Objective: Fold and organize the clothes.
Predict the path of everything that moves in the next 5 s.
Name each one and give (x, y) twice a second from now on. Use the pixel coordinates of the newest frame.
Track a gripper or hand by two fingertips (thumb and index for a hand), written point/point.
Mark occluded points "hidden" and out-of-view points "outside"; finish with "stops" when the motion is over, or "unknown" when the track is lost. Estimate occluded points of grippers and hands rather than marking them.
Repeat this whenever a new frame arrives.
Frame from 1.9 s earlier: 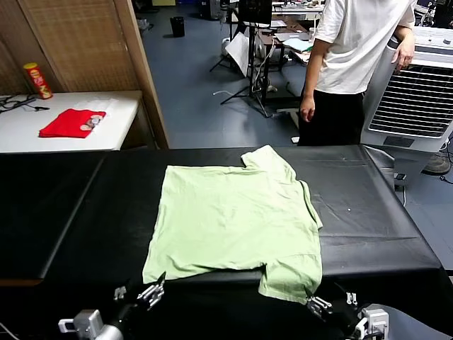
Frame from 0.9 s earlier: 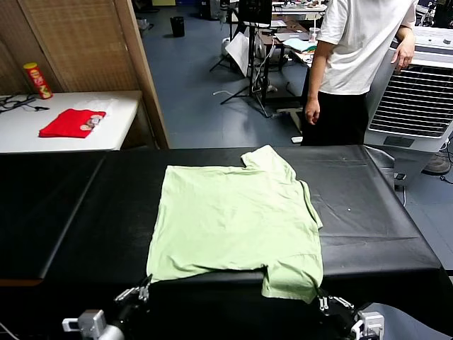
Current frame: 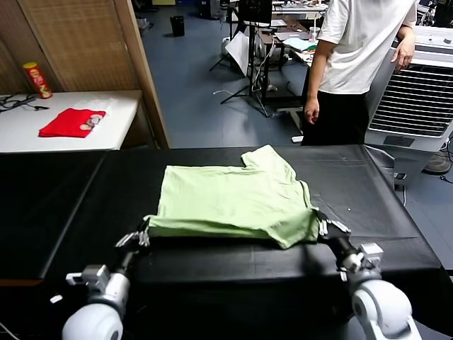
light green shirt: (235, 200) (233, 198) (233, 198) (233, 198) (233, 199) (233, 211) (232, 221) (232, 223) stops
robot's left gripper: (149, 219)/(151, 219) (150, 213)/(153, 213) (141, 217)/(163, 218) (143, 232)/(168, 231) (154, 233)/(158, 233) (145, 245)/(147, 245) (134, 266)/(145, 267) (126, 232)/(154, 233) (144, 188)/(167, 187) (154, 183)/(175, 182) (164, 183)/(168, 183)
robot's right gripper: (303, 201)/(301, 201) (298, 194)/(296, 194) (318, 209)/(295, 213) (313, 228)/(295, 232) (308, 232)/(306, 233) (313, 255)/(311, 256) (326, 259)/(300, 265) (325, 188)/(298, 192) (303, 164)/(281, 166) (288, 173)/(268, 174) (276, 172)/(274, 172)

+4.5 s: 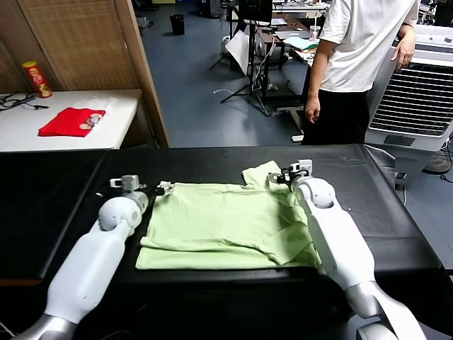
light green shirt: (232, 223) (230, 225) (227, 227) (224, 229) (223, 241) (224, 244) (224, 244) (224, 244) (222, 239) (221, 232) (221, 232)
hand on the left: (317, 118)/(314, 123) (316, 118)/(313, 123) (316, 118)/(313, 123) (315, 118)/(312, 123) (316, 118)/(313, 123) (328, 99)/(324, 103) (339, 86)/(335, 93) (343, 87)/(339, 95) (344, 85)/(339, 94) (349, 59)/(346, 67) (398, 30)/(397, 43)
hand on the right: (391, 59)/(398, 68) (391, 60)/(397, 68) (391, 60)/(397, 68) (391, 61)/(396, 69) (391, 61)/(396, 69) (391, 61)/(396, 69) (391, 60)/(397, 69) (392, 60)/(397, 69) (393, 59)/(397, 68) (394, 59)/(398, 68) (406, 42)/(401, 53)
robot's left gripper: (154, 183)/(175, 182) (164, 183)/(168, 183) (154, 177)/(156, 177) (138, 199)/(140, 200) (131, 227)/(133, 227) (123, 240)/(138, 243) (114, 224)/(141, 225) (132, 228)/(154, 229) (148, 224)/(150, 223) (143, 209)/(145, 209) (122, 215)/(148, 215)
robot's right gripper: (288, 173)/(268, 174) (276, 172)/(274, 172) (284, 170)/(282, 171) (293, 197)/(291, 198) (296, 223)/(294, 223) (318, 211)/(295, 218) (307, 193)/(283, 199) (293, 203)/(274, 207) (290, 202)/(286, 203) (291, 198)/(282, 199) (311, 197)/(286, 201)

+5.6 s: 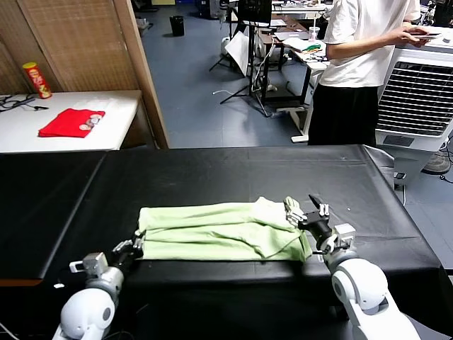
light green shirt: (222, 232) (197, 230) (168, 230) (184, 230) (192, 230) (193, 231) (195, 230) (191, 229) (179, 226) (153, 219) (108, 203)
robot's left gripper: (140, 233)/(149, 232) (128, 226)/(131, 226) (90, 212)/(94, 213) (190, 220)/(192, 220) (217, 219)/(220, 219) (199, 216)/(223, 216) (144, 212)/(169, 209) (147, 226)/(166, 218) (161, 226)/(165, 223) (114, 207)/(117, 207) (72, 175)/(76, 176)
robot's right gripper: (309, 196)/(283, 201) (311, 195)/(285, 200) (310, 200)/(284, 204) (319, 206)/(291, 209) (311, 206)/(285, 210) (276, 203)/(251, 210) (251, 212)/(229, 225) (259, 190)/(234, 200) (261, 188)/(236, 197) (276, 192)/(249, 201) (274, 199)/(248, 208)

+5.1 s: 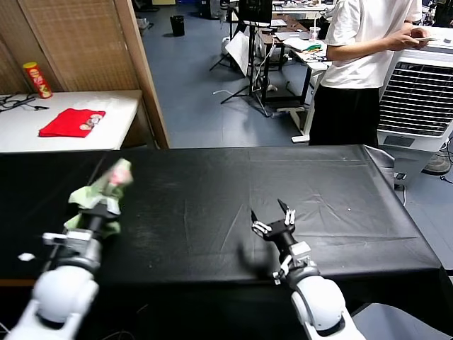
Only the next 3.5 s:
light green shirt: (99, 200) (147, 218) (158, 221) (159, 220) (170, 215) (184, 210) stops
robot's left gripper: (92, 181)/(96, 181) (185, 219)/(201, 224) (166, 209)/(195, 219) (148, 220)/(178, 228) (135, 229)/(166, 235) (125, 233)/(156, 236) (128, 248)/(158, 250) (127, 270)/(158, 271)
robot's right gripper: (276, 201)/(249, 210) (272, 211)/(247, 219) (227, 215)/(206, 215) (203, 214)/(189, 210) (206, 196)/(204, 197) (246, 177)/(233, 196) (304, 222)/(277, 232) (327, 268)/(295, 271)

